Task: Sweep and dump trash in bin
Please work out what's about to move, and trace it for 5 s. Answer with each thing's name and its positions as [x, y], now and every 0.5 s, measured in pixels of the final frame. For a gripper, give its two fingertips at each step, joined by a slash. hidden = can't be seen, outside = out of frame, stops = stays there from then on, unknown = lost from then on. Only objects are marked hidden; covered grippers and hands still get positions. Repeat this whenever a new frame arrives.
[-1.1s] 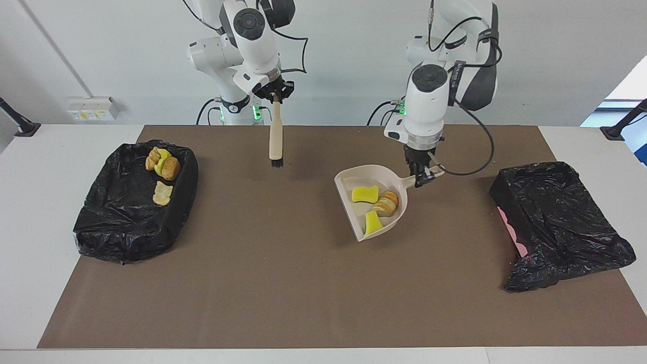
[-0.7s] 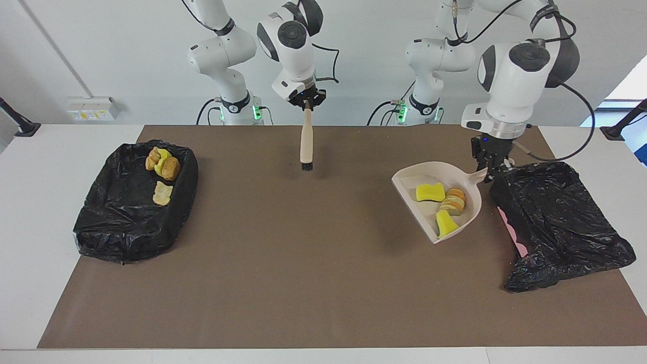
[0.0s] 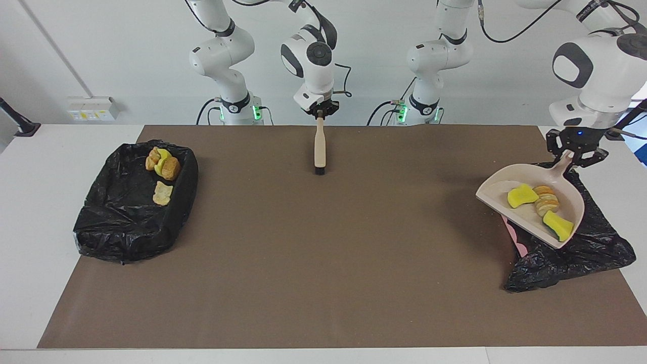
beige dustpan: [534, 201] [583, 194] [594, 195] [602, 188] [598, 177] [563, 185] [519, 201] [438, 225] [374, 242] [337, 253] [324, 248]
yellow sponge piece: [522, 195] [568, 186] [576, 186] [550, 188] [542, 189] hidden hidden [542, 189] stops
yellow sponge piece: [558, 225] [599, 218] [602, 220] [571, 225] [562, 228] stops
toy croissant: [546, 200] [596, 194] [605, 196] [569, 204] [560, 210] hidden hidden [561, 211] stops
robot's left gripper: [559, 165]/[571, 170] [629, 163]/[640, 169] outside outside outside [592, 152]/[602, 160] [503, 174]/[513, 179] [417, 196]/[427, 198] [369, 199]/[379, 199] [326, 215]/[336, 214] [315, 210]/[327, 210]
robot's right gripper: [318, 118]/[324, 118] [314, 124]/[320, 124] [315, 124]/[322, 124] [309, 128]/[331, 129] [284, 146]/[311, 148] [240, 150]/[272, 152] [200, 135]/[236, 138] [177, 118]/[214, 121] [156, 115]/[192, 117] [152, 106]/[189, 107] [153, 109]/[190, 110]

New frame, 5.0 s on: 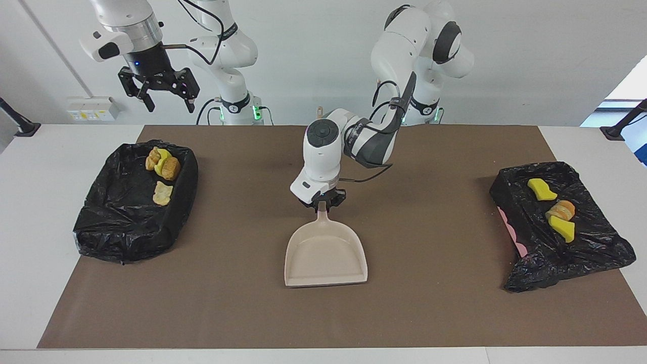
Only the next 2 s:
robot's left gripper: [316, 211]/[327, 210] [315, 203]/[344, 202] [384, 182]/[415, 181] [445, 156]/[481, 158] [488, 122]/[526, 125]

